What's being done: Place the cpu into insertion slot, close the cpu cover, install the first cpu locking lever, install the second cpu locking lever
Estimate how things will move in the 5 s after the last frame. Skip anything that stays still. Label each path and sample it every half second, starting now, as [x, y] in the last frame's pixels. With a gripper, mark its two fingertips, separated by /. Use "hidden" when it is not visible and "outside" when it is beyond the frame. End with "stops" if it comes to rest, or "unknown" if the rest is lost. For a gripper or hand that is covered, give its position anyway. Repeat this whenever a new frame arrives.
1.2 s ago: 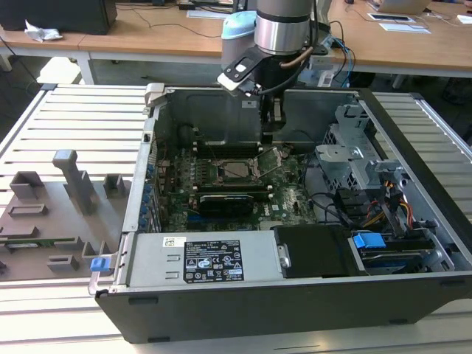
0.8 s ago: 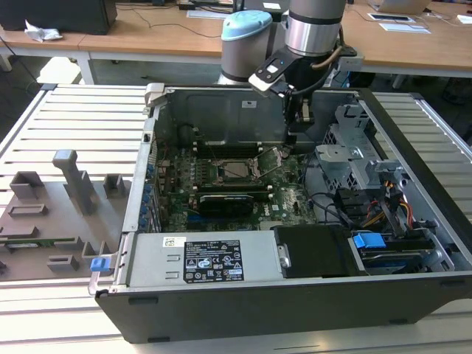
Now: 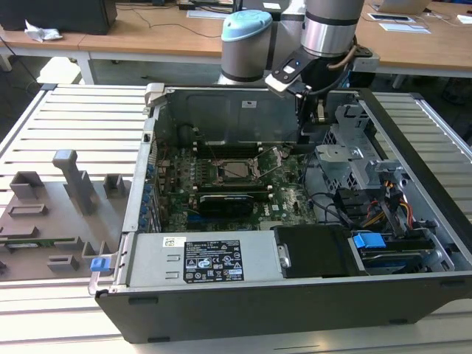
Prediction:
gripper: [301, 143]/[301, 143] [305, 143]/[305, 143] [307, 145]/[307, 145] [305, 146]/[305, 146] [302, 147]/[302, 146] [300, 150]/[300, 149] [299, 154]/[299, 153] [298, 156]/[298, 156] [297, 158]/[297, 158] [296, 160]/[296, 160] [295, 163]/[295, 163]

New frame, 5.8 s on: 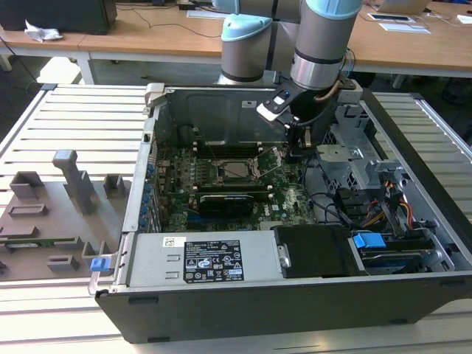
metal CPU socket cover: [268, 161] [268, 161] [268, 161] [267, 161] [267, 161] [265, 160] [264, 159] [263, 158] [261, 158] stops
gripper: [290, 163]/[290, 163] [291, 159]/[291, 159] [291, 158]/[291, 158] [289, 158]/[288, 158] [284, 158]/[284, 158] [281, 158]/[281, 158] [279, 158]/[279, 158] [278, 158]/[278, 158] [275, 158]/[275, 158] [272, 158]/[272, 158] [270, 158]/[270, 158]

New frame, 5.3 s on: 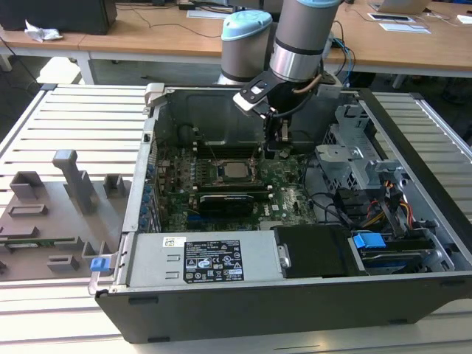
metal CPU socket cover: [257, 157] [254, 157] [251, 158] [240, 167] [236, 170] stops
gripper: [268, 158]/[268, 158] [264, 158]/[264, 158] [261, 158]/[261, 158] [256, 158]/[256, 158] [252, 158]/[252, 158] [247, 158]/[246, 158] [242, 158]/[242, 158] [239, 159]/[239, 159] [238, 161]/[238, 160] [235, 163]/[235, 163] [234, 164]/[234, 164]

